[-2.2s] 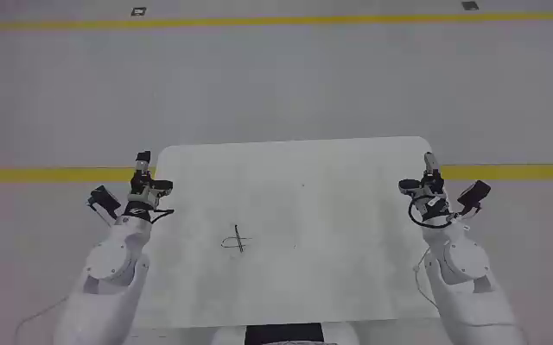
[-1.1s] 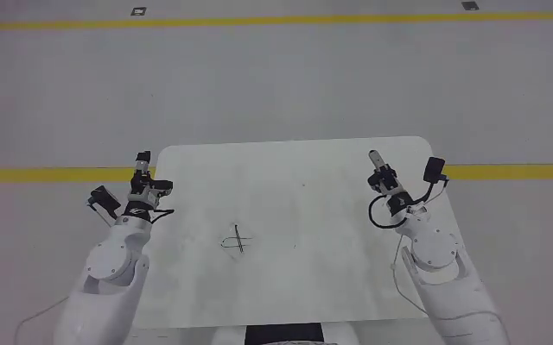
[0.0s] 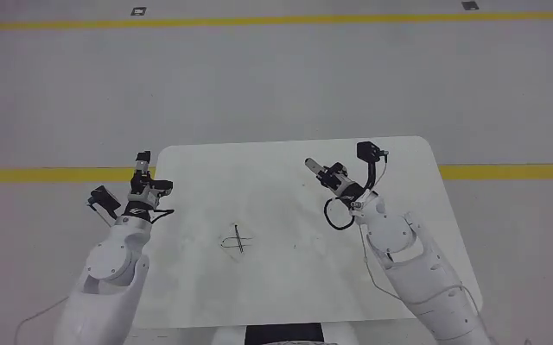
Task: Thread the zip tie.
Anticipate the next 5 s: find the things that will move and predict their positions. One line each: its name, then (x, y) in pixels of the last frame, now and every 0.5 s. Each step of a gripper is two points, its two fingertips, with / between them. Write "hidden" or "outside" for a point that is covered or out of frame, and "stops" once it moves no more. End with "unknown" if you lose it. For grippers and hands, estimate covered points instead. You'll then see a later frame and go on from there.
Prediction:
robot's right gripper: (305, 160)/(331, 170) (292, 162)/(323, 165) (254, 180)/(294, 167) (251, 183)/(291, 168) (229, 221)/(258, 183) (229, 227)/(257, 187) (229, 249)/(244, 202) (228, 252)/(242, 205) (220, 261)/(233, 215) stops

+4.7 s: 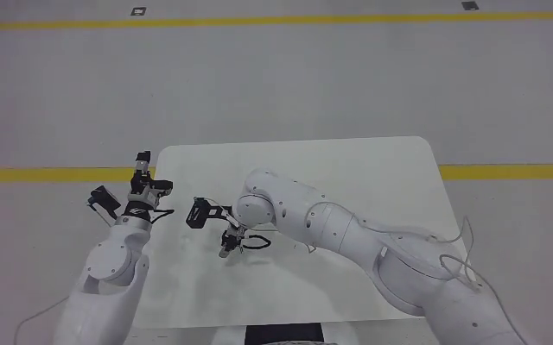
black zip tie: (236, 239) (236, 239) (236, 239) (236, 239) (236, 239) (236, 239) (236, 239) (238, 241) (237, 247) stops
black zip tie: (239, 239) (239, 239) (239, 239) (239, 239) (239, 239) (239, 239) (239, 240) (239, 242) (238, 251) stops
robot's right gripper: (221, 260)/(236, 216) (224, 255)/(241, 211) (225, 254)/(243, 210) (225, 255)/(242, 211) (225, 254)/(241, 209) (227, 253)/(244, 208) (231, 242)/(240, 218) (233, 239)/(239, 223) (229, 237)/(236, 220) (230, 248)/(235, 228) (234, 255)/(237, 236)

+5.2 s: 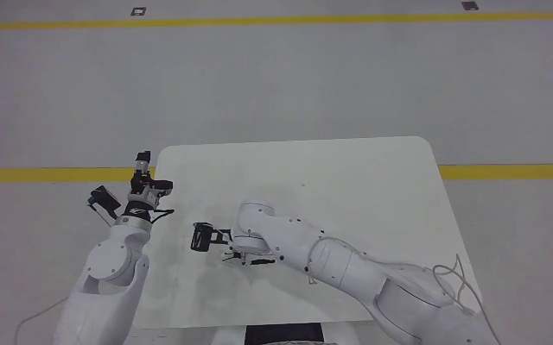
black zip tie: (235, 255) (238, 254) (239, 250) (241, 248) stops
robot's right gripper: (235, 253)/(238, 236) (235, 253)/(239, 236) (237, 246)/(242, 229) (241, 245)/(244, 233) (241, 244)/(243, 235) (242, 243)/(243, 237) (242, 238)/(242, 237) (242, 232)/(242, 232) (246, 237)/(247, 237) (243, 242)/(245, 232) (243, 242)/(246, 232)

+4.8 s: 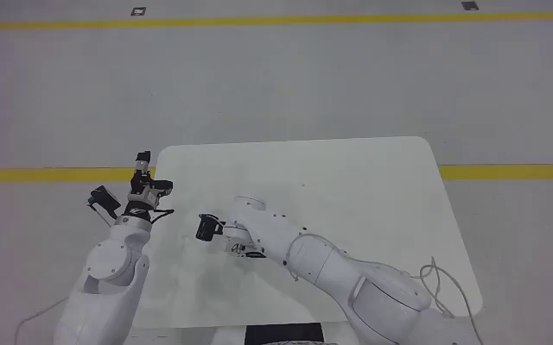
black zip tie: (239, 241) (237, 241) (236, 238) (238, 237) (230, 224) (227, 221) (223, 211) (219, 201) (219, 184) (222, 174) (229, 164)
robot's right gripper: (243, 242)/(245, 234) (243, 242)/(246, 231) (242, 232)/(242, 231) (238, 232)/(238, 231) (225, 227)/(225, 227) (224, 227)/(224, 227) (216, 202)/(216, 201) (210, 196)/(210, 196) (211, 182)/(211, 182) (215, 169)/(215, 169) (220, 161)/(220, 161)

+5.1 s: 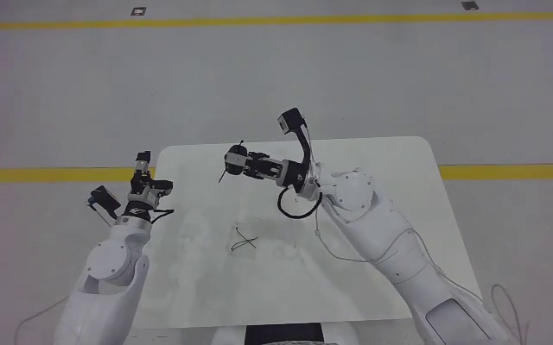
black zip tie: (231, 161) (232, 160) (241, 154) (240, 152) (241, 145) (239, 147) (239, 143) (239, 152) (240, 153) stops
robot's left gripper: (165, 182)/(144, 153) (165, 182)/(145, 153) (188, 195)/(165, 157) (206, 206)/(178, 167) (219, 205)/(184, 163) (217, 209)/(184, 164) (226, 226)/(194, 179) (224, 230)/(194, 181) (226, 238)/(196, 188) (225, 239)/(194, 190) (227, 235)/(195, 186)
robot's right gripper: (224, 157)/(224, 157) (226, 155)/(226, 155) (234, 149)/(234, 149) (234, 147)/(234, 147) (233, 142)/(233, 142) (233, 142)/(233, 142) (233, 136)/(234, 136) (230, 147)/(230, 147) (231, 149)/(232, 149) (231, 154)/(231, 154) (231, 154)/(232, 153)

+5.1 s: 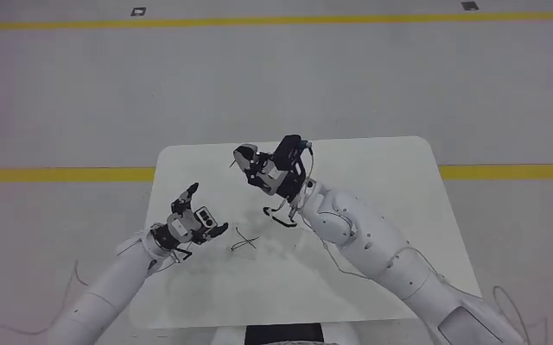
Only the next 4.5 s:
black zip tie: (241, 155) (244, 146) (239, 146) (236, 156) (232, 165) (230, 174) (232, 184) (231, 190) (230, 193) (228, 194)
robot's left gripper: (228, 232)/(195, 183) (229, 221)/(191, 170) (228, 213)/(189, 160) (230, 221)/(192, 169) (228, 221)/(191, 169) (230, 222)/(193, 170) (230, 218)/(201, 176) (226, 203)/(214, 187) (224, 199)/(220, 193) (228, 204)/(218, 190)
robot's right gripper: (232, 152)/(233, 152) (234, 144)/(235, 143) (230, 143)/(230, 143) (226, 155)/(227, 155) (221, 167)/(221, 167) (220, 173)/(220, 173) (223, 183)/(223, 183) (224, 190)/(224, 189) (222, 194)/(222, 193) (219, 195)/(220, 194)

